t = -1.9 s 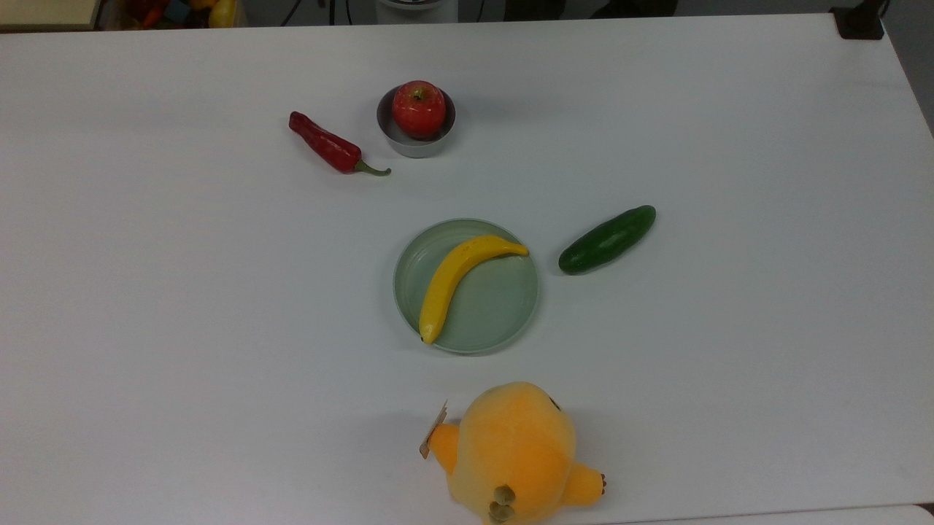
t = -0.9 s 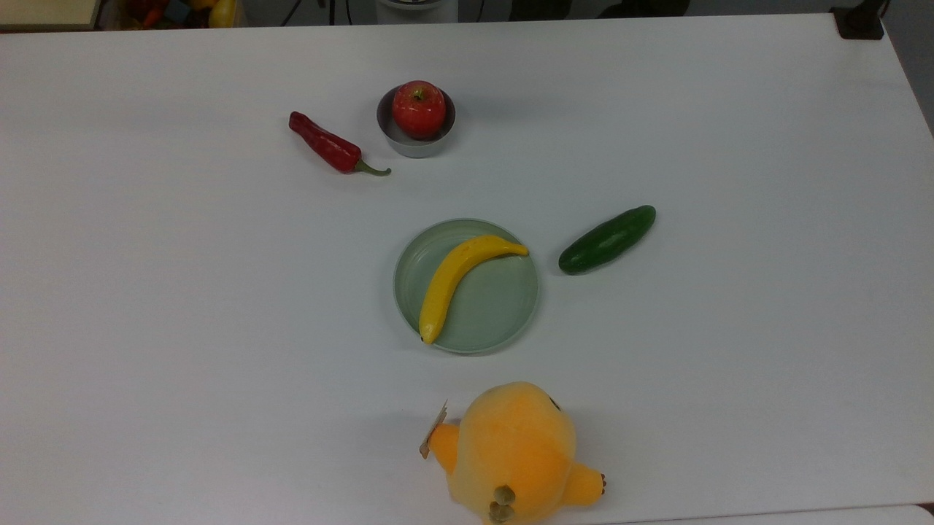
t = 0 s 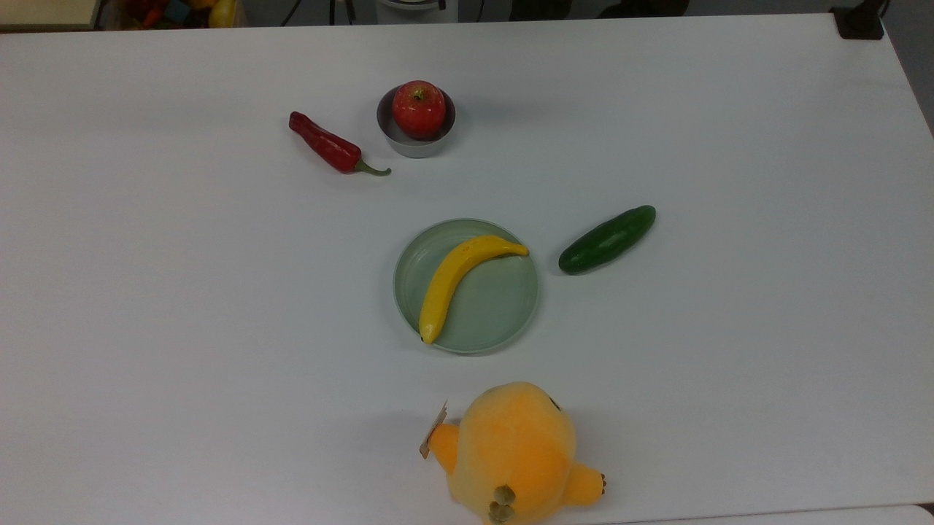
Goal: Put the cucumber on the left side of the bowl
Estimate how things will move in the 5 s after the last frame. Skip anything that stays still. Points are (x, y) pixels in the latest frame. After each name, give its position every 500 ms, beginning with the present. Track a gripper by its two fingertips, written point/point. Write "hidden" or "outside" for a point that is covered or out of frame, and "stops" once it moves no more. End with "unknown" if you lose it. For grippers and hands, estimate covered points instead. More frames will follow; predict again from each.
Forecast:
green cucumber: (607, 239) (607, 239) (607, 239) (607, 239) (607, 239) (607, 239) (607, 239) (607, 239) (604, 237) (597, 230) (599, 213)
gripper: (357, 17)/(438, 7) (390, 24)/(469, 22) (463, 40)/(537, 54) (544, 110)/(608, 139) (562, 158)/(618, 192) (575, 176)/(628, 209) (578, 193)/(628, 227) (581, 205)/(631, 238) (578, 214)/(623, 244) (583, 224)/(612, 243) (587, 215)/(618, 232)

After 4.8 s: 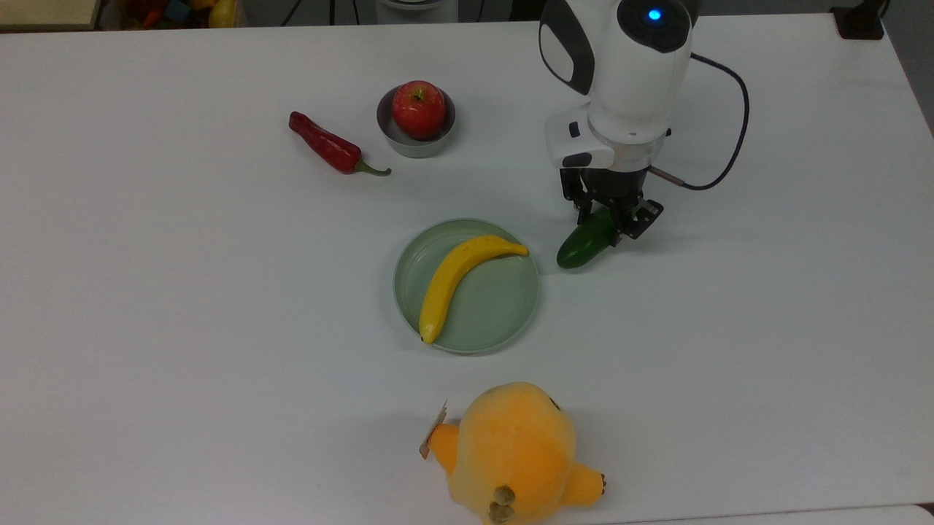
green cucumber: (600, 229) (597, 185) (565, 138) (520, 105) (491, 112) (486, 122) (485, 130) stops
gripper: (587, 223)/(617, 240) (583, 183)/(617, 197) (548, 135)/(584, 142) (506, 104)/(539, 104) (475, 116)/(506, 116) (467, 121)/(499, 122) (457, 119)/(509, 120) (461, 122)/(518, 123) (465, 86)/(534, 92) (421, 24)/(500, 36) outside

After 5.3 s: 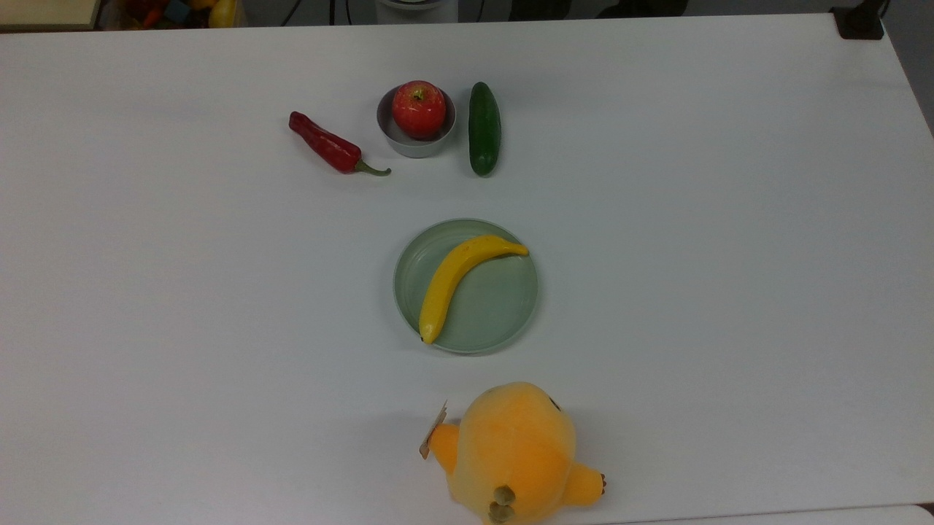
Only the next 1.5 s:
gripper: outside (343, 7)/outside (347, 7)/outside unknown

